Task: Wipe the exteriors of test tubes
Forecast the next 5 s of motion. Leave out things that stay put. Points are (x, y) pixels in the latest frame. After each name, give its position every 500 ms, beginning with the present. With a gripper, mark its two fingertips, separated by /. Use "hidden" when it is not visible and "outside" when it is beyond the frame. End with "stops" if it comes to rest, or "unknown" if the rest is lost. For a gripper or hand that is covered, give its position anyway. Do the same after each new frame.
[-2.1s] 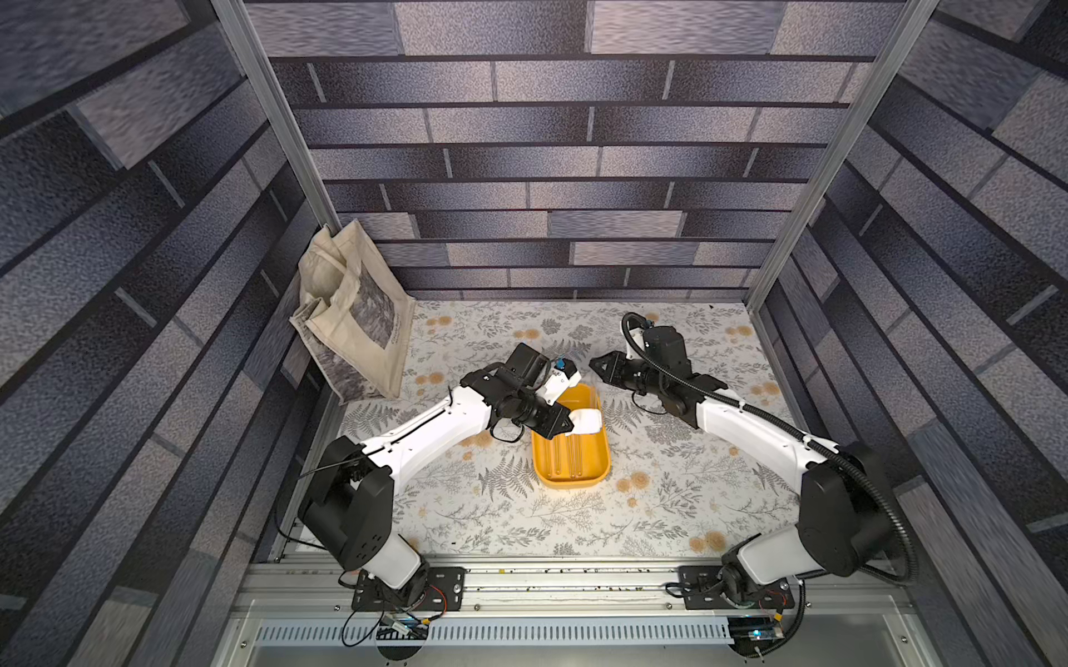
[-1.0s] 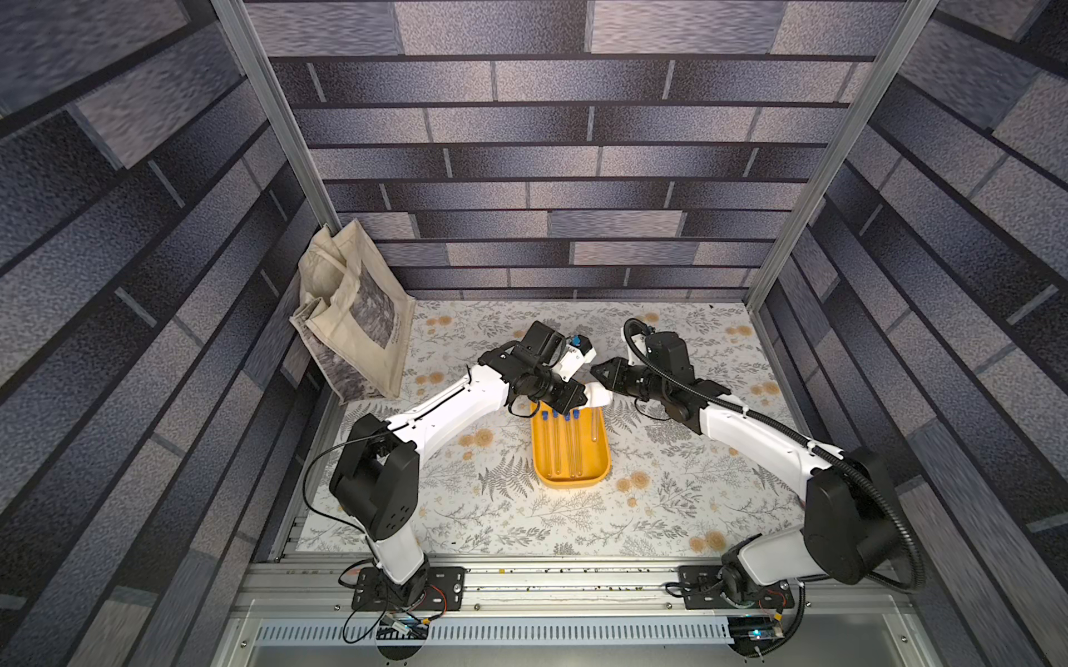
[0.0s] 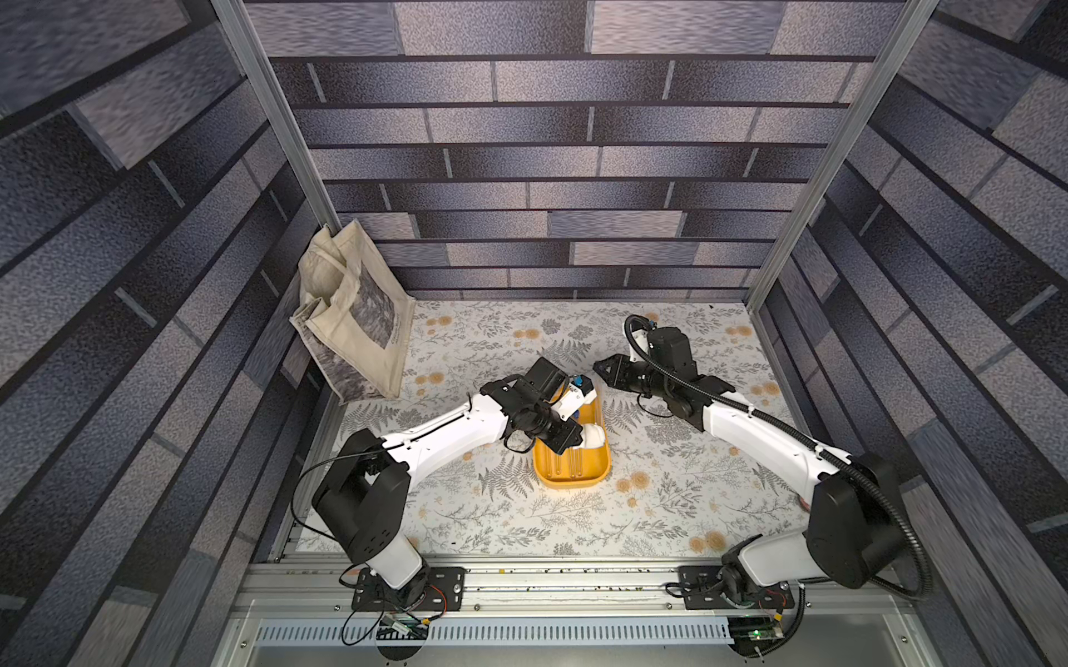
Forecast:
white wipe: (591, 435) (591, 405) (588, 419) (586, 434) (588, 439) (593, 433) (593, 424) (591, 406) (591, 409) (593, 430) (594, 429)
left gripper: (584, 434)/(581, 442) (586, 405)/(582, 414) (583, 419)/(580, 427) (580, 432)/(577, 441) (582, 436)/(579, 444) (589, 432)/(586, 440) (597, 423)/(594, 431) (597, 403)/(593, 412) (596, 405)/(592, 414) (599, 428)/(595, 436) (600, 427)/(596, 435)

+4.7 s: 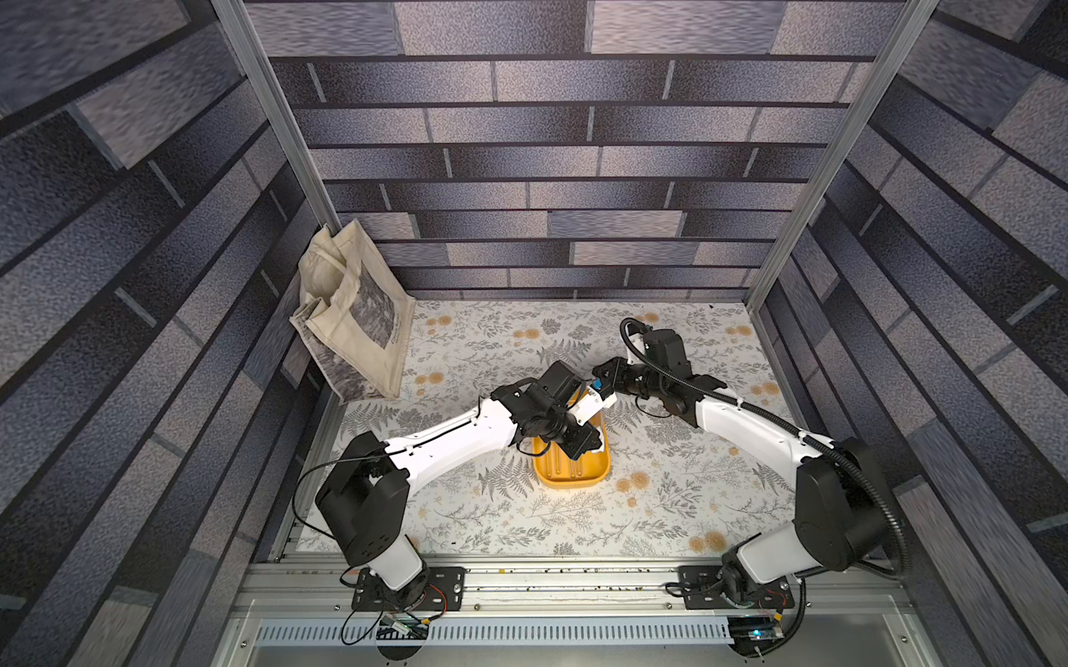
white wipe: (594, 440) (594, 422) (594, 407) (594, 415) (595, 422) (597, 401) (599, 405) (601, 417) (602, 423) (602, 406) (601, 402)
left gripper: (601, 439)/(597, 447) (599, 419)/(596, 427) (601, 405)/(597, 413) (602, 411)/(599, 420) (602, 419)/(598, 427) (604, 398)/(600, 406) (604, 402)/(601, 410) (604, 415)/(601, 423) (603, 422)/(600, 430) (600, 405)/(597, 414) (597, 402)/(594, 410)

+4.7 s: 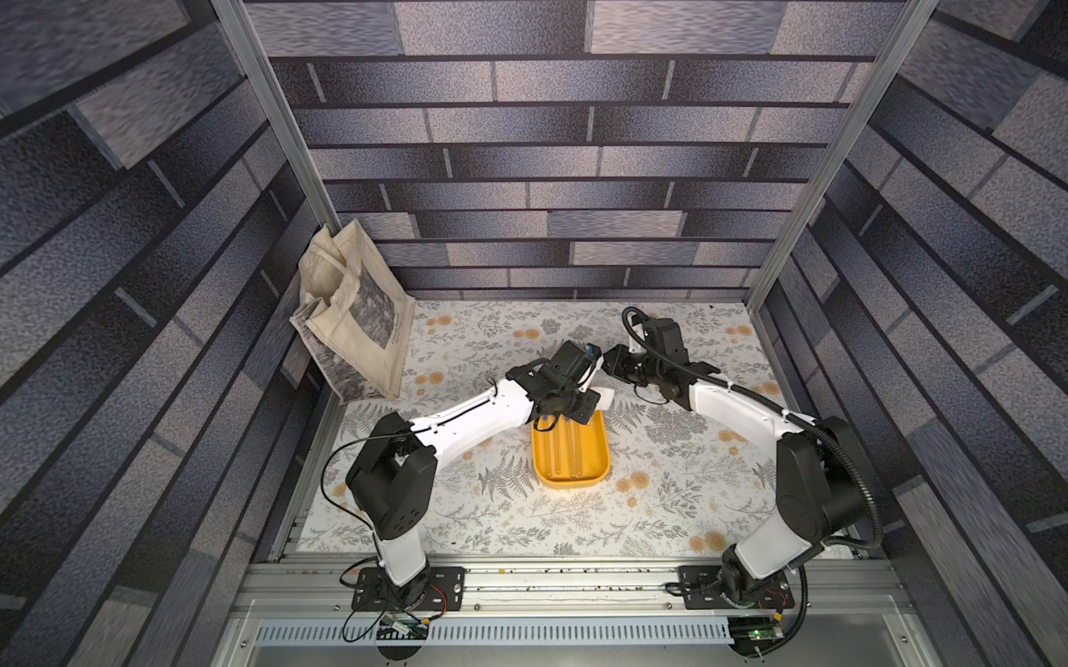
white wipe: (602, 399) (599, 405) (596, 411) (595, 409) (596, 392) (591, 389) (589, 390) (587, 389) (584, 392) (576, 404) (563, 417)
clear test tube with blue cap: (601, 392) (598, 392) (596, 392) (594, 392) (594, 392) (593, 392) (588, 396) stops
left gripper: (599, 399)/(596, 407) (596, 404)/(593, 413) (593, 410)/(589, 418) (592, 408)/(589, 416) (594, 391)/(591, 400) (591, 386)/(588, 394) (587, 386)/(583, 394) (582, 384)/(579, 392) (579, 388)/(576, 396) (571, 400)/(568, 409) (558, 413)/(554, 421)
right gripper: (601, 359)/(604, 364) (599, 359)/(603, 364) (598, 359)/(602, 364) (597, 359)/(601, 364) (597, 360)/(601, 365) (597, 362)/(601, 367) (596, 368)/(599, 373) stops

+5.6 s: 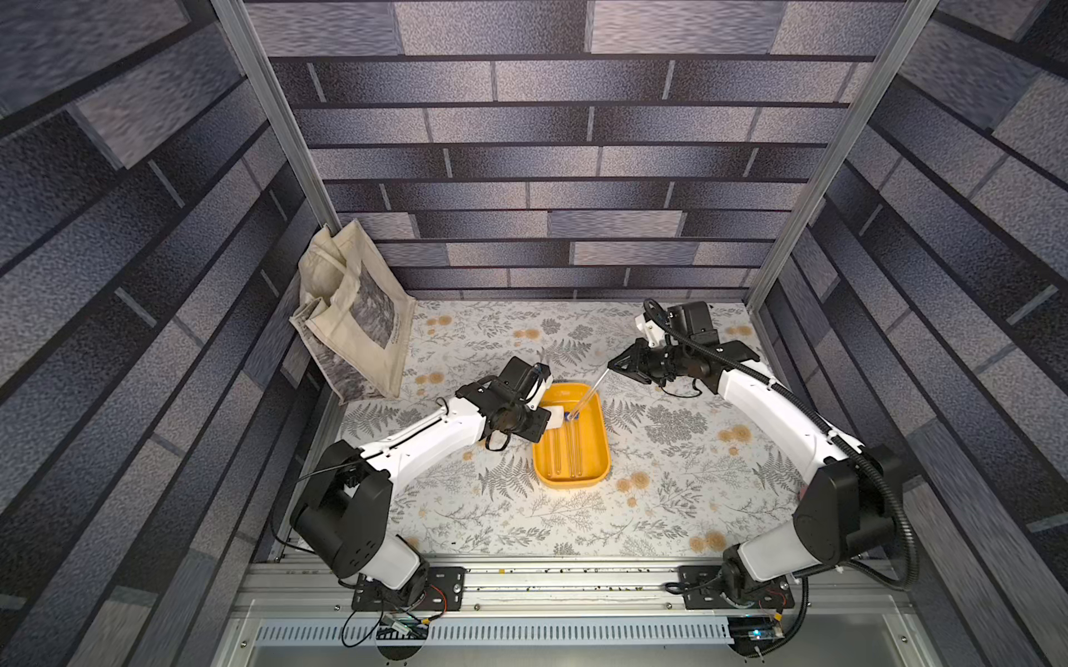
white wipe: (554, 417) (567, 415) (577, 411) (592, 395) (589, 401) (580, 415) (580, 417) (594, 397) (582, 413) (577, 419) (591, 399)
left gripper: (551, 414)/(547, 422) (563, 412)/(560, 420) (580, 408)/(577, 416) (599, 391)/(596, 399) (597, 398)/(594, 406) (588, 413)/(585, 421) (587, 412)/(584, 421) (602, 394)/(599, 402) (589, 411)/(585, 420) (581, 418)/(578, 426) (598, 397)/(595, 405)

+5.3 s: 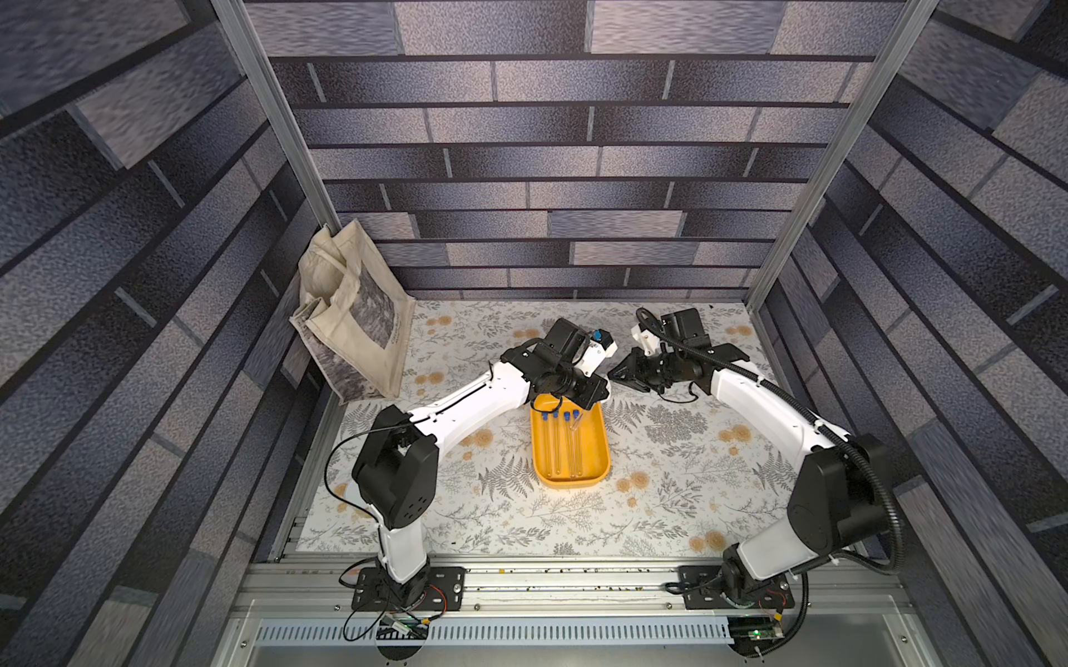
white wipe: (599, 389) (583, 412) (565, 432) (580, 422) (596, 397) (589, 386) (542, 387) (501, 376) stops
clear test tube with blue cap: (591, 402) (591, 402) (591, 400) (593, 396) (596, 395) (596, 395) (591, 395) (581, 408) (572, 435) (574, 438) (573, 444)
left gripper: (607, 385)/(604, 394) (590, 409)/(587, 417) (572, 427)/(569, 436) (581, 419)/(578, 428) (592, 393)/(589, 401) (581, 381)/(578, 389) (537, 385)/(534, 394) (497, 380)/(496, 388) stops
right gripper: (606, 372)/(609, 377) (606, 372)/(609, 377) (607, 369)/(611, 374) (606, 363)/(609, 368) (606, 363)/(609, 368) (606, 364)/(609, 369) (603, 365)/(606, 370) (589, 376)/(593, 380) (570, 401)/(577, 403) stops

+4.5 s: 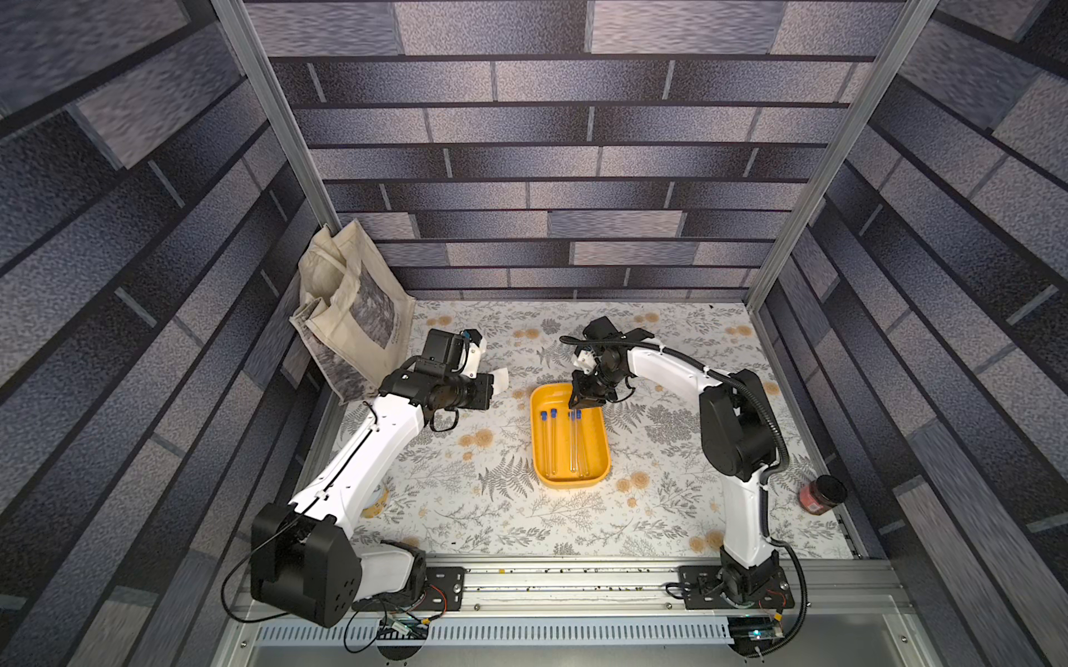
white wipe: (499, 380) (501, 382) (512, 394) (527, 419) (523, 430) (511, 444) (522, 422) (527, 418) (517, 412) (518, 411) (534, 404)
left gripper: (494, 382)/(492, 390) (496, 383)/(494, 392) (508, 394)/(506, 403) (524, 419)/(521, 427) (529, 430)/(526, 438) (532, 442)/(531, 449) (544, 437)/(541, 442) (547, 433)/(544, 440) (537, 422)/(536, 430) stops
right gripper: (569, 405)/(576, 407) (567, 400)/(580, 405) (580, 386)/(593, 396) (588, 388)/(604, 402) (577, 397)/(592, 410) (551, 409)/(562, 417) (532, 410)/(542, 419) (529, 409)/(539, 417) (522, 415)/(532, 424) (527, 414)/(533, 421) (544, 404)/(547, 410)

